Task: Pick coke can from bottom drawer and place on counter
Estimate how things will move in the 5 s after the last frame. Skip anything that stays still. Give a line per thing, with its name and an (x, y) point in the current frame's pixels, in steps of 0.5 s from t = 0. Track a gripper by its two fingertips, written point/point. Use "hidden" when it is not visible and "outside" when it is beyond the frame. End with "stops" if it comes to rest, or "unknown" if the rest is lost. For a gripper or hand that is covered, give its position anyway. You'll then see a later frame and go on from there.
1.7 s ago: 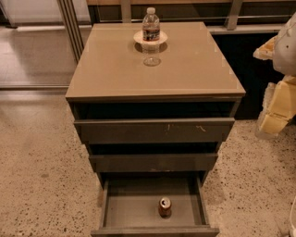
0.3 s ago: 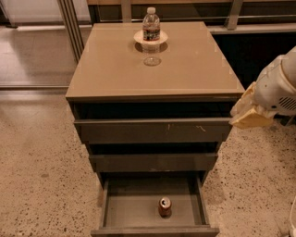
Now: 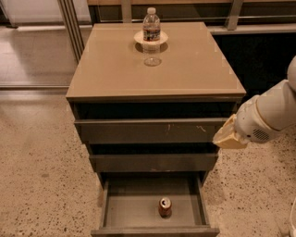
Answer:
robot gripper with yellow fingers: (214, 142)/(215, 137) (203, 159)/(204, 155) (200, 180)/(201, 176) (203, 197)/(203, 193) (200, 206)/(201, 202) (199, 206)/(200, 202) (196, 204)/(197, 200) (194, 203)/(194, 199) (193, 205)/(193, 201) (190, 207)/(190, 202) (186, 217)/(185, 197)

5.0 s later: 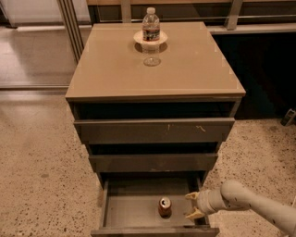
robot gripper with yellow fingers: (186, 217)/(185, 197) (184, 225)/(182, 189) (180, 224)/(178, 186) (175, 219)/(174, 186) (170, 216)/(172, 187) (168, 217)/(169, 190) (166, 218)/(166, 191) (164, 217)/(164, 193) (162, 213)/(162, 196) (163, 214)/(163, 197) (166, 212)/(166, 195)

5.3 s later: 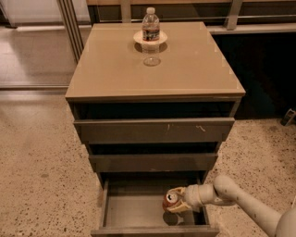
red coke can: (170, 202) (173, 193) (174, 187) (175, 181) (177, 168) (178, 165) (181, 152) (186, 119) (187, 78) (187, 77) (187, 72)
robot gripper with yellow fingers: (167, 209)/(167, 192) (170, 201)/(170, 182) (171, 196)/(170, 177) (172, 190)/(171, 170) (174, 177)/(173, 156) (175, 174)/(174, 153) (177, 161)/(177, 139) (182, 128)/(183, 105) (184, 87)/(185, 62) (184, 85)/(185, 61) (182, 79)/(185, 57)

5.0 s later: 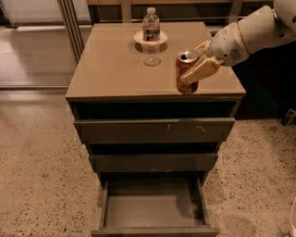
red coke can: (187, 72) (191, 66) (191, 68) (192, 70) (191, 71) (191, 67) (191, 63) (192, 62) (192, 65) (192, 68) (192, 69)
robot gripper with yellow fingers: (182, 79)/(185, 57) (183, 72)/(188, 53) (182, 73)/(187, 56) (182, 74)/(187, 58) (181, 75)/(187, 60) (181, 70)/(187, 56) (181, 65)/(188, 52) (182, 64)/(189, 51) (183, 65)/(189, 53) (183, 68)/(189, 56) (183, 69)/(189, 57)

